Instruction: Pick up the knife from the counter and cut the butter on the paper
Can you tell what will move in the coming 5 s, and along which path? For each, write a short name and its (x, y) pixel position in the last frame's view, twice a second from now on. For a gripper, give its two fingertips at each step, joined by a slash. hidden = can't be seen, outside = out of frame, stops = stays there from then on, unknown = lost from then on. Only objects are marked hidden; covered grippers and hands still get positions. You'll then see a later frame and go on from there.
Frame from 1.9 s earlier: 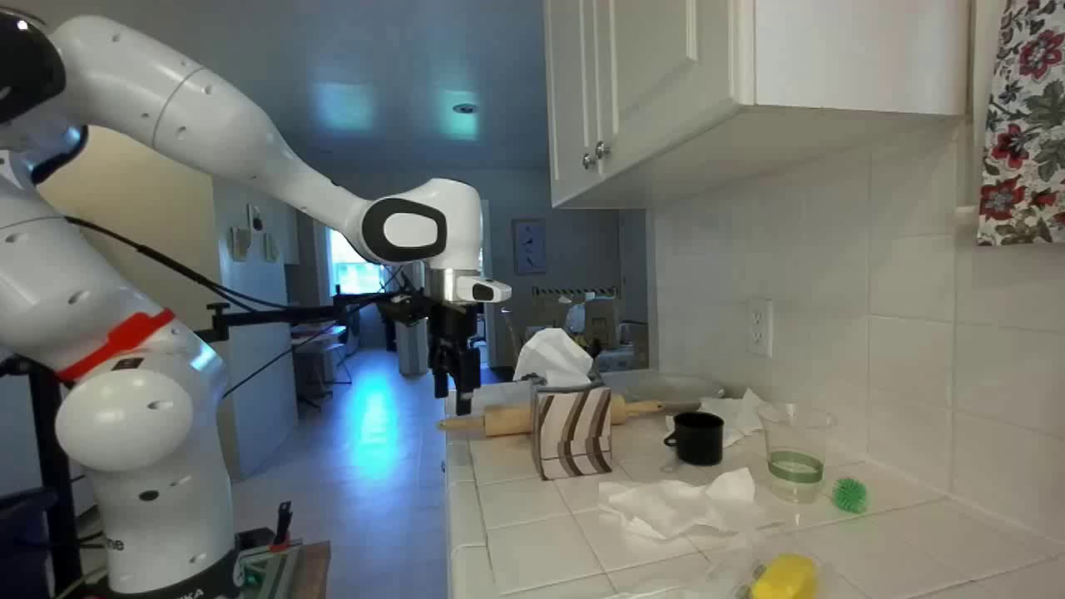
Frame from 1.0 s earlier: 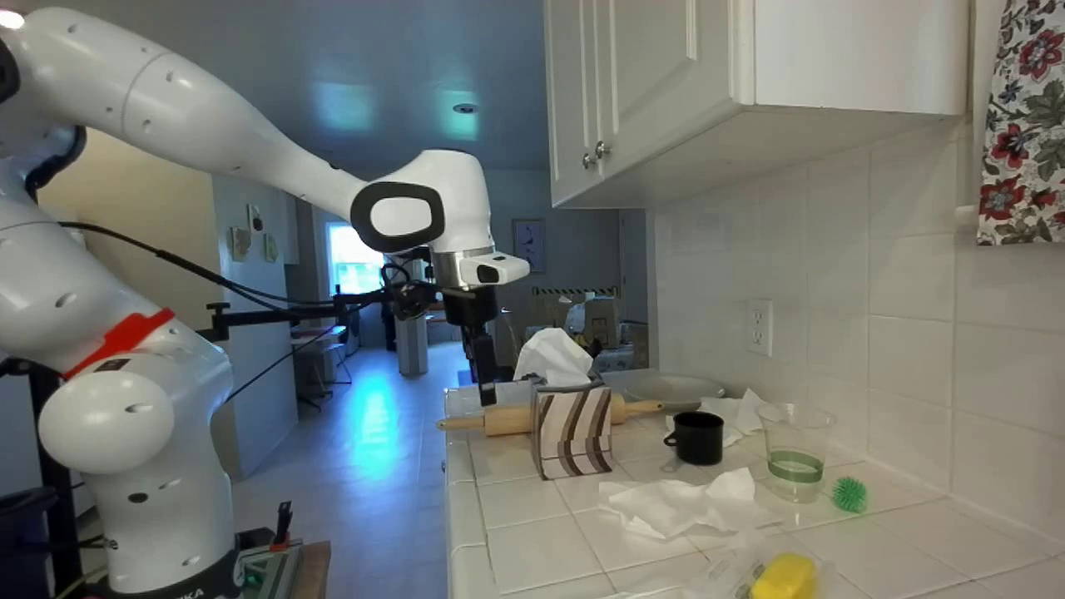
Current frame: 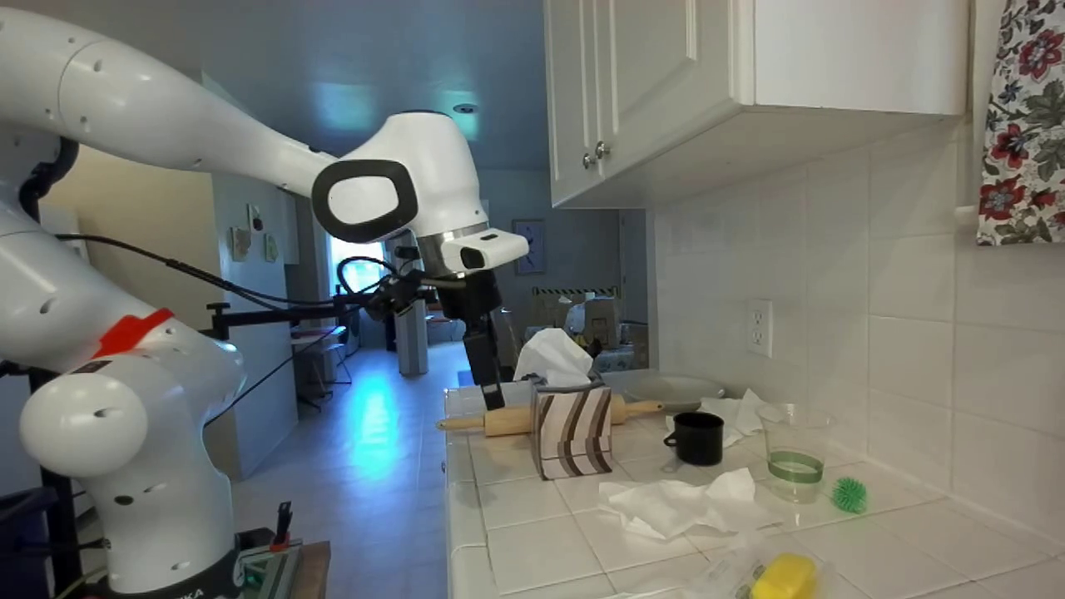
gripper: (498, 406)/(497, 379) (506, 406)/(515, 369) (510, 421)/(523, 378) (549, 468)/(547, 418) (599, 520)/(584, 465) (600, 573)/(585, 509) outside/(586, 534) outside/(589, 555) outside/(594, 581) (599, 595)/(598, 594) outside/(597, 584)

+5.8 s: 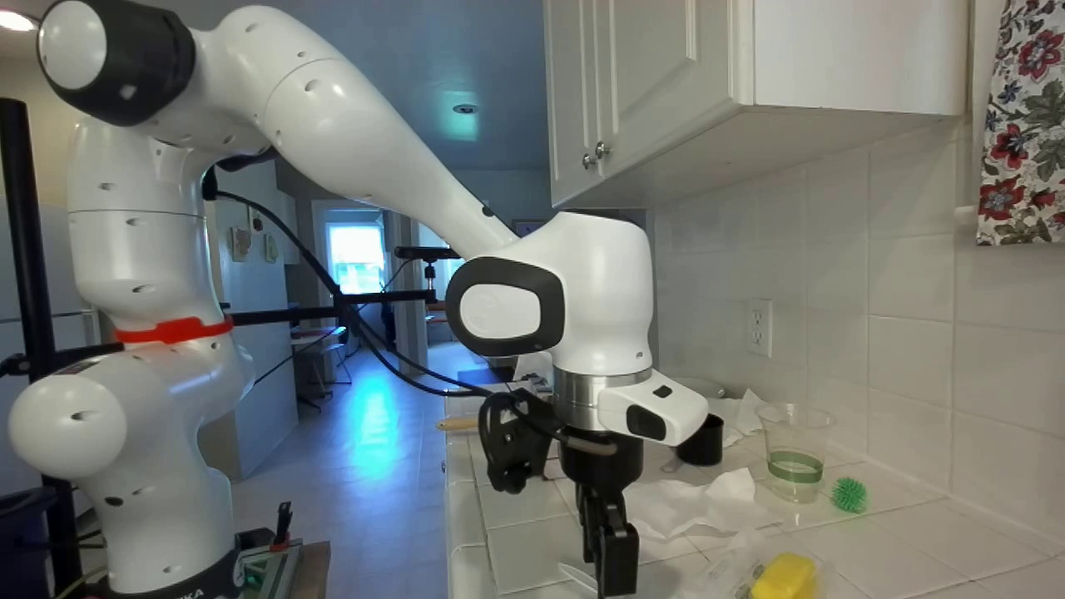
white plastic knife: (602, 592) (618, 594) (627, 586) (644, 532) (647, 477) (650, 450) (652, 461) (660, 474) (672, 483) (697, 512) (716, 533)
gripper: outside/(593, 563) outside/(604, 593) outside/(607, 597) (620, 547)/(619, 544) (621, 483)/(620, 480) (618, 454)/(618, 451) (622, 468)/(623, 465) (624, 471)/(624, 468) (638, 479)/(639, 476) (656, 504)/(657, 501) (676, 524)/(677, 521)

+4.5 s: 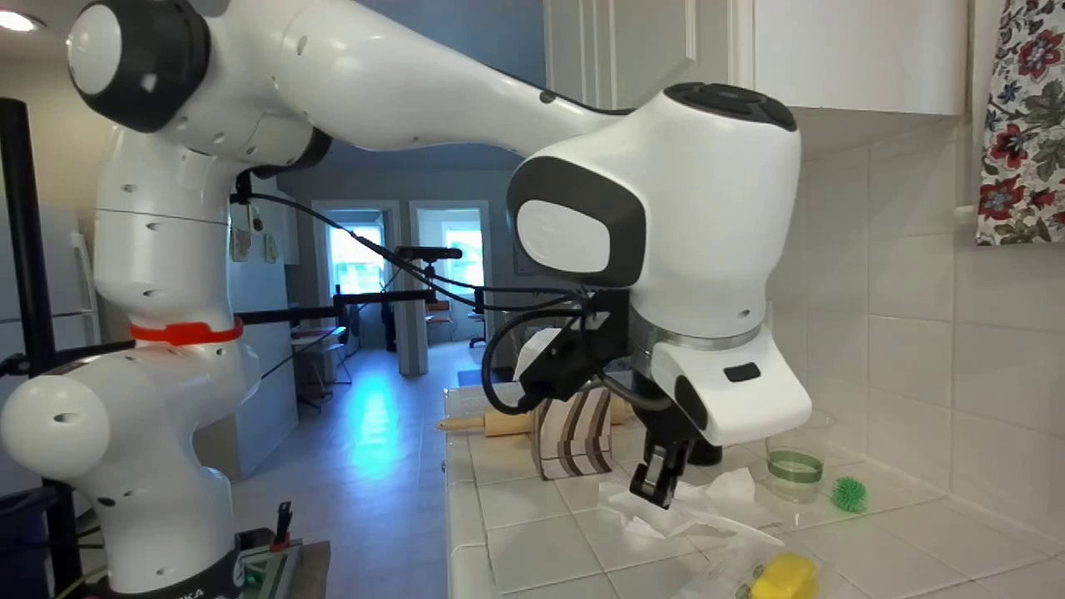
white plastic knife: (699, 514) (718, 534) (719, 539) (719, 543) (722, 549) (725, 555) (729, 559) (731, 563) (734, 566) stops
gripper: (657, 506)/(658, 503) (677, 524)/(678, 521) (680, 527)/(681, 524) (678, 528)/(680, 526) (683, 533)/(684, 531) (689, 540)/(690, 537) (690, 542)/(692, 539) (692, 546)/(694, 544) stops

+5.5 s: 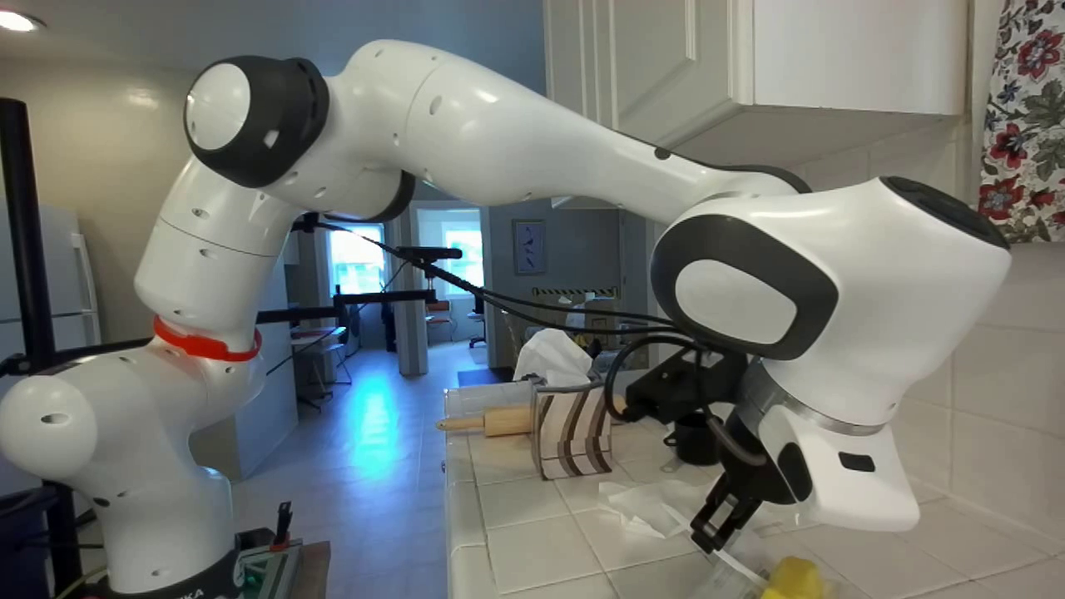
white plastic knife: (740, 569) (742, 565) (744, 558) (742, 549) (742, 542) (744, 538) (749, 538) (745, 537) (738, 539) (755, 539) (767, 536)
yellow butter: (794, 584) (797, 584) (800, 583) (800, 579) (800, 575) (802, 572) (806, 570) (800, 570) (790, 573) (813, 572) (828, 567)
translucent butter paper: (772, 581) (776, 581) (777, 579) (777, 577) (778, 575) (780, 574) (784, 572) (780, 571) (772, 573) (790, 573) (805, 569)
gripper: (701, 549)/(703, 546) (707, 548)/(709, 545) (711, 544)/(713, 542) (712, 537)/(713, 535) (711, 531)/(713, 528) (715, 527)/(716, 525) (720, 526)/(721, 524) (719, 526)/(721, 524) (706, 526)/(708, 524) (719, 527)/(720, 525) (742, 530)/(743, 528)

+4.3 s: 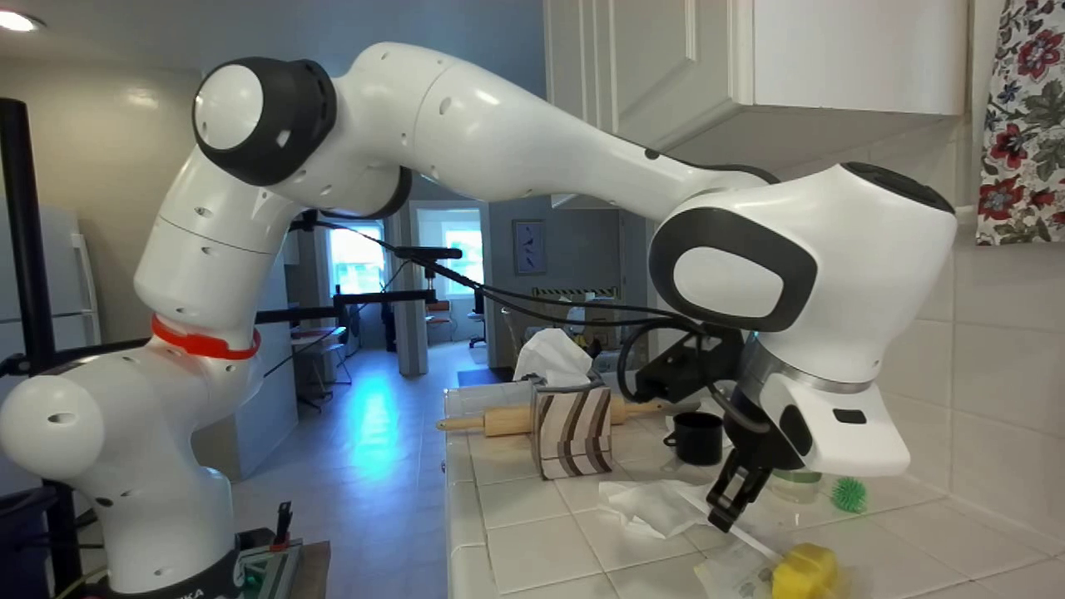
white plastic knife: (749, 539) (766, 537) (770, 532) (764, 521) (757, 509) (751, 499) (746, 495) (739, 499) (730, 502) (720, 501) (704, 501)
yellow butter: (805, 574) (826, 569) (834, 564) (825, 561) (816, 558) stops
translucent butter paper: (784, 574) (802, 570) (809, 566) (801, 564) (793, 562) stops
gripper: (719, 529)/(720, 526) (736, 529)/(737, 526) (743, 526)/(744, 524) (723, 506)/(724, 504) (720, 498)/(721, 495) (716, 493)/(717, 490) (712, 490)/(713, 487) (702, 489)/(703, 487) (698, 506)/(699, 504) (697, 504)/(698, 502) (675, 500)/(675, 498)

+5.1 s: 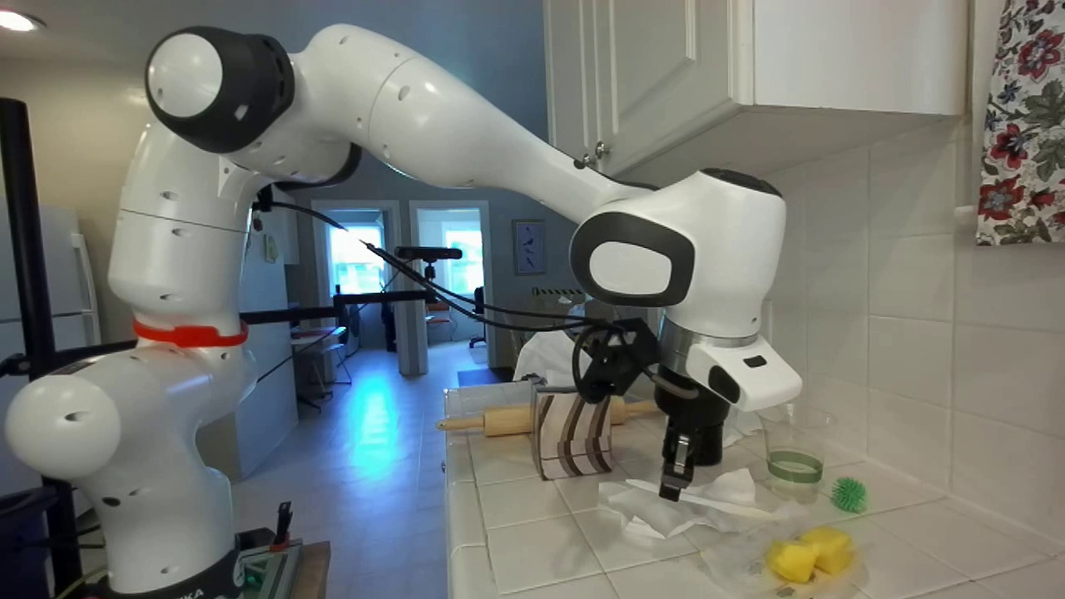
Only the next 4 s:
white plastic knife: (701, 501) (674, 490) (663, 490) (660, 498) (656, 506) (650, 509) stops
gripper: (670, 499)/(670, 497) (642, 490)/(643, 488) (632, 489)/(632, 487) (629, 487)/(630, 485) (630, 496)/(633, 471) (624, 487)/(629, 443) (612, 481)/(607, 444) (601, 455)/(586, 420) (593, 434)/(576, 402)

